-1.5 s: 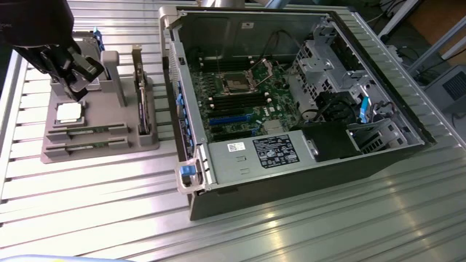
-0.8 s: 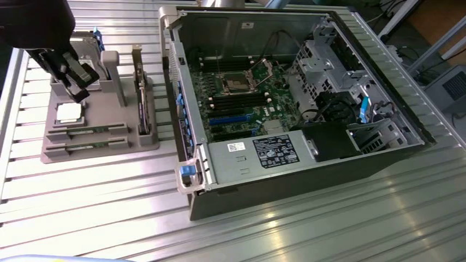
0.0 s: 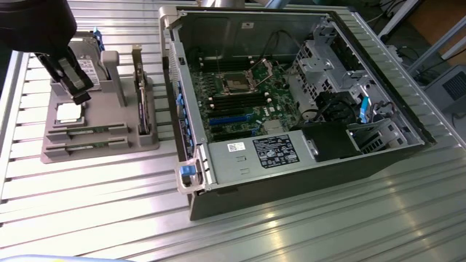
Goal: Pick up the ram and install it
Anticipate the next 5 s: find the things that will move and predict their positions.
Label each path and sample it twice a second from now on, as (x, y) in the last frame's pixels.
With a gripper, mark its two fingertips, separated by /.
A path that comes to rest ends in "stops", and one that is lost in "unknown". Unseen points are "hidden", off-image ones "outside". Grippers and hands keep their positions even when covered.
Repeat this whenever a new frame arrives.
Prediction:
black robot gripper: (84, 100)/(86, 85) (84, 102)/(85, 87) (84, 103)/(84, 89) (84, 105)/(83, 91) (85, 107)/(83, 93) (85, 110)/(83, 96) (86, 113)/(84, 99) (86, 114)/(84, 101) (85, 116)/(84, 104) (85, 121)/(85, 110) (85, 124)/(85, 115)

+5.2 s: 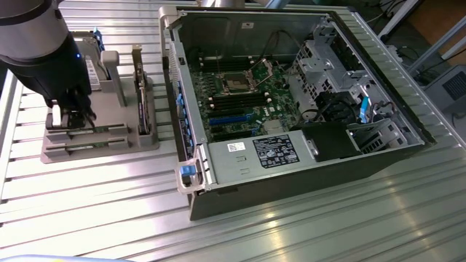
black robot gripper: (85, 126)/(85, 117) (85, 131)/(85, 123) (86, 137)/(86, 129) (86, 143)/(86, 134) (86, 147)/(86, 139) stops

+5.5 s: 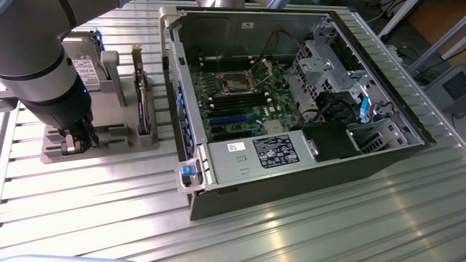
green RAM stick: (87, 146) (86, 145) (85, 144) (83, 141) (81, 138) (79, 136) (78, 135) (77, 133) (75, 130) stops
black robot gripper: (89, 146)/(89, 143) (88, 145)/(88, 142) (87, 144)/(87, 141) (84, 141)/(84, 138) (82, 138)/(82, 135) (81, 136)/(81, 133) (79, 134)/(79, 131) (78, 132)/(78, 129) (76, 129)/(76, 126) stops

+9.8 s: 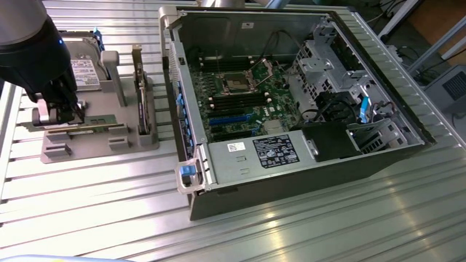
green RAM stick: (70, 123) (70, 123) (69, 122) (69, 121) (68, 121) (68, 120) (67, 120) (67, 119) (66, 118) (65, 116) (64, 115)

